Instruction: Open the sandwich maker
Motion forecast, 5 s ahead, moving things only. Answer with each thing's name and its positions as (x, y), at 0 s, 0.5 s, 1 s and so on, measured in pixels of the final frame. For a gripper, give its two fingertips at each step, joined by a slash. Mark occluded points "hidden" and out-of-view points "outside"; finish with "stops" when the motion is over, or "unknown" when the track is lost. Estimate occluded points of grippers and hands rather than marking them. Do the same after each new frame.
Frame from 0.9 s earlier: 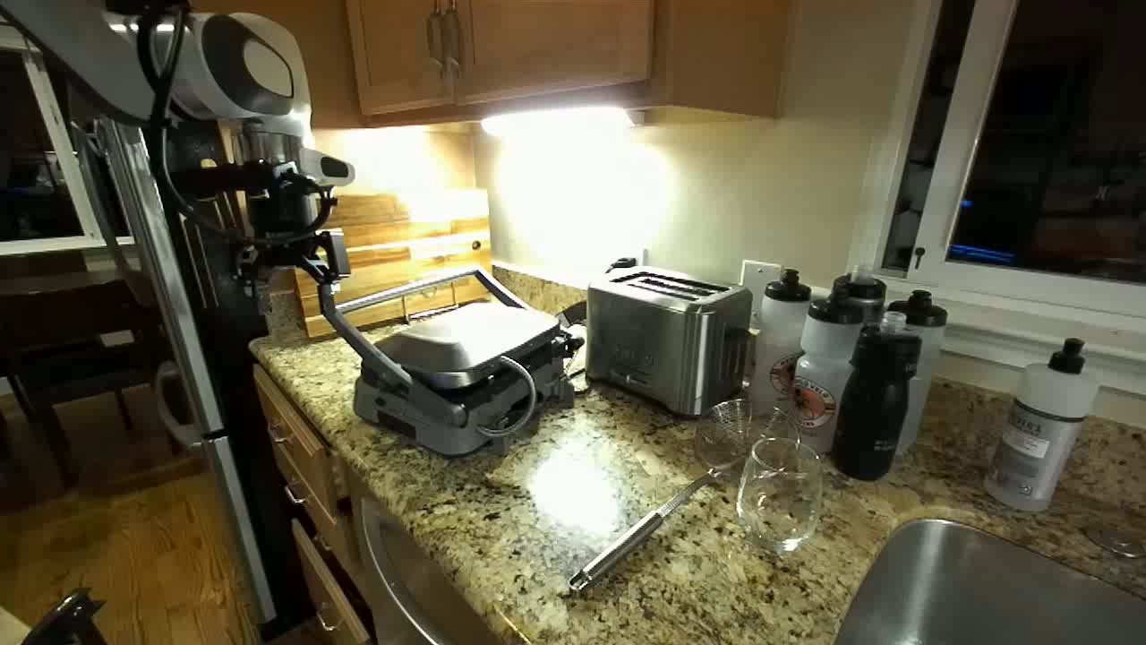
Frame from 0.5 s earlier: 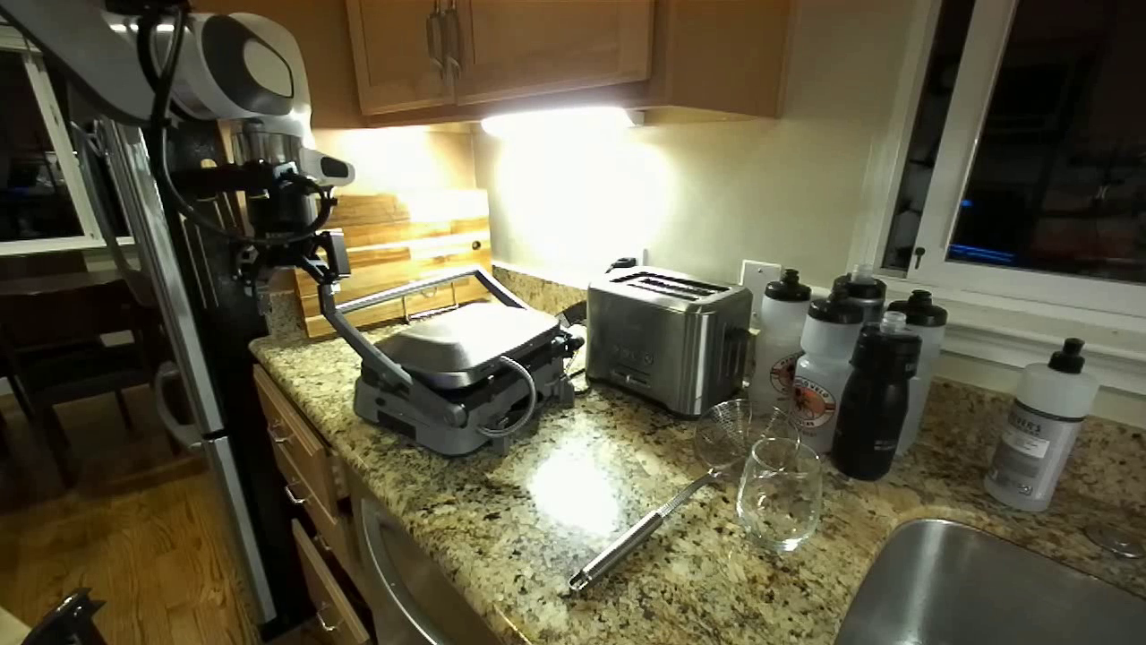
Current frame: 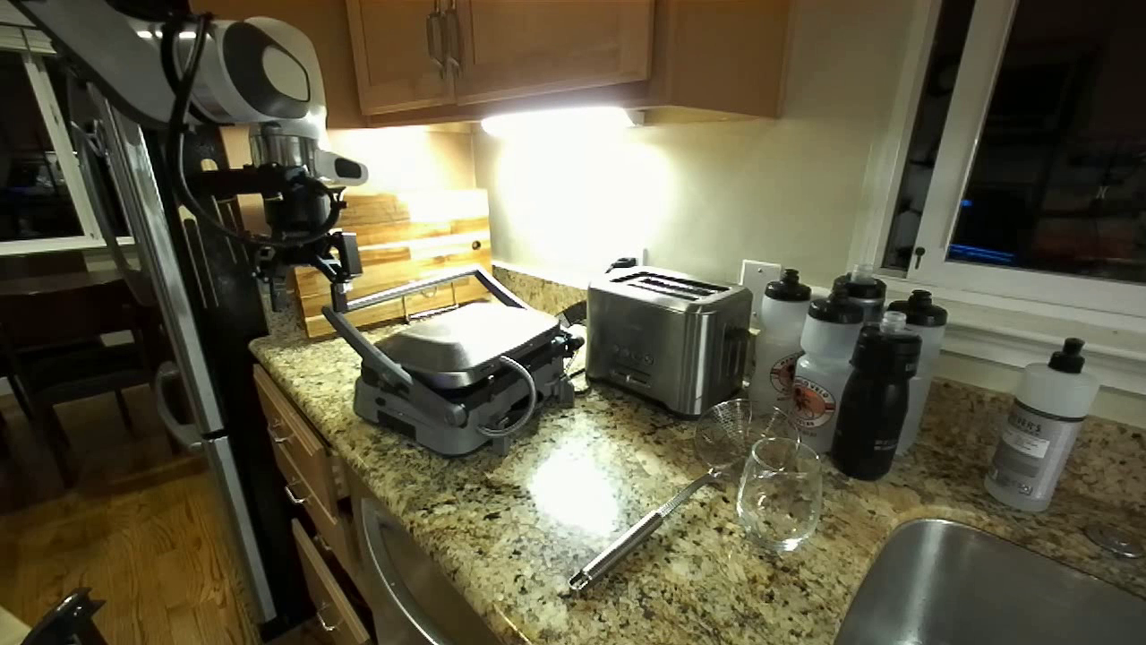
silver sandwich maker: (458, 366) (458, 366) (458, 366) (458, 366) (458, 366) (458, 366) (458, 365) (460, 363) (462, 359) (467, 351) (476, 341)
gripper: (337, 311)/(282, 310) (377, 292)/(333, 287) (404, 285)/(365, 279) (421, 292)/(383, 287) (422, 300)/(394, 296) (419, 300)/(409, 299) (420, 299)/(410, 298) (420, 294)/(412, 291) (426, 280)/(418, 276) (445, 254)/(437, 251) (497, 223)/(487, 220)

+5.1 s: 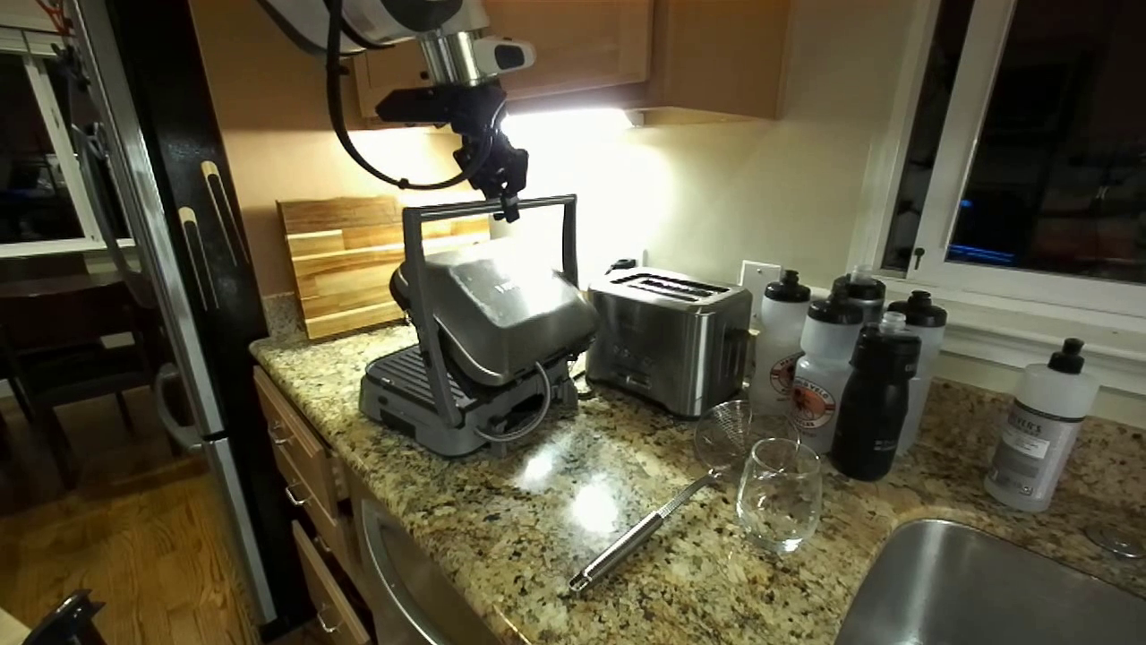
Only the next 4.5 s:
silver sandwich maker: (478, 339) (480, 339) (485, 339) (491, 340) (496, 342) (503, 345) stops
gripper: (514, 220)/(504, 219) (522, 220)/(511, 218) (525, 221)/(515, 219) (564, 231)/(553, 229) (590, 245)/(578, 244) (609, 260)/(596, 259) (623, 274)/(610, 273) (629, 280)/(615, 279) (636, 272)/(609, 269) (632, 241)/(585, 239)

